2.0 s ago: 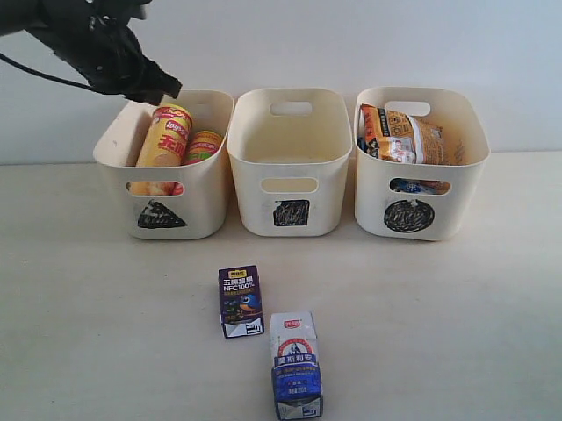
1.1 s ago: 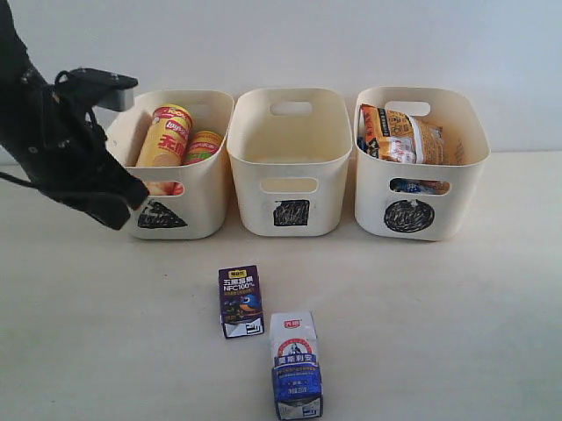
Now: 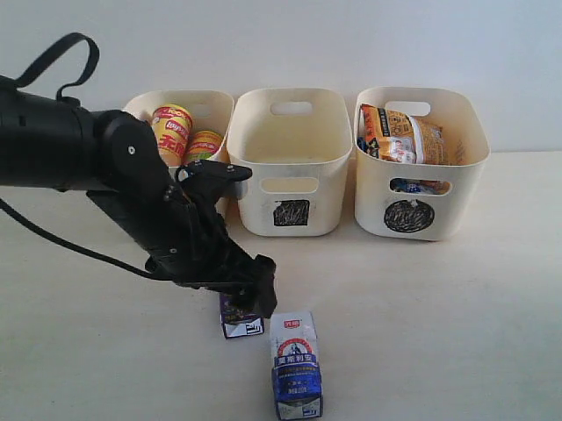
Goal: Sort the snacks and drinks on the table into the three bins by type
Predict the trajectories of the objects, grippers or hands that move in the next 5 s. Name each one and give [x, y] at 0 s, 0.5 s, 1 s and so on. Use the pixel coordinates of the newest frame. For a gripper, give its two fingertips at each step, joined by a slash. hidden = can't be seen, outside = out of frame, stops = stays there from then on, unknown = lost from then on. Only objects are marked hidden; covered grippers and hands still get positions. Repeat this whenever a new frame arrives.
small purple juice box: [241, 302] [241, 302] [236, 302] [203, 296] [239, 142] [278, 118] [291, 139] [298, 176] [297, 182] [297, 187] [297, 187]
robot's left gripper: [205, 283]/[270, 309] [211, 277]/[272, 292] [205, 281]/[264, 293] [198, 279]/[230, 289] [229, 107]/[263, 117] [277, 92]/[307, 103] [281, 107]/[308, 121] [268, 101]/[315, 124] [246, 91]/[249, 92] [236, 189]/[239, 191] [268, 268]/[272, 270]

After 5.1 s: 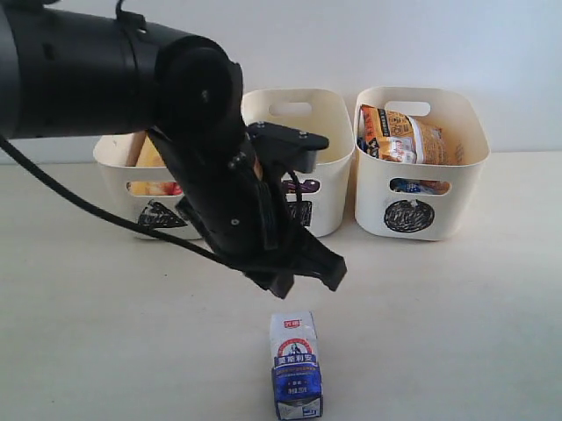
blue and white milk carton: [296, 365] [296, 365] [281, 365] [277, 282] [265, 123] [266, 124] [266, 165] [293, 173] stops
robot's left gripper: [274, 282]/[288, 289] [254, 345]/[339, 376] [267, 348]/[313, 366] [275, 253]/[313, 274] [245, 46]/[283, 61] [272, 90]/[302, 104] [256, 77]/[299, 97] [192, 98]/[195, 100] [125, 128]/[129, 130] [55, 233]/[59, 234] outside/[3, 262]

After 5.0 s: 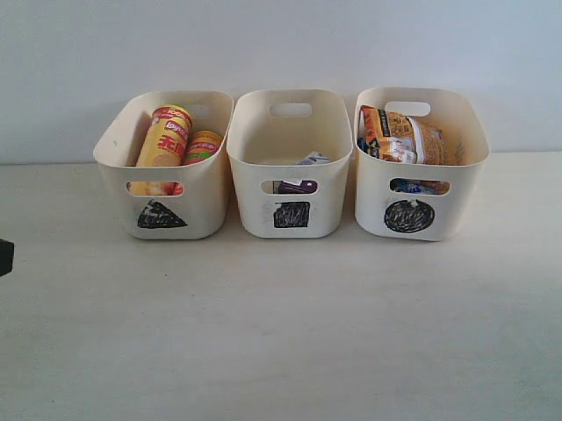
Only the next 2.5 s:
robot's left gripper: outside/[3, 262] outside outside outside stops

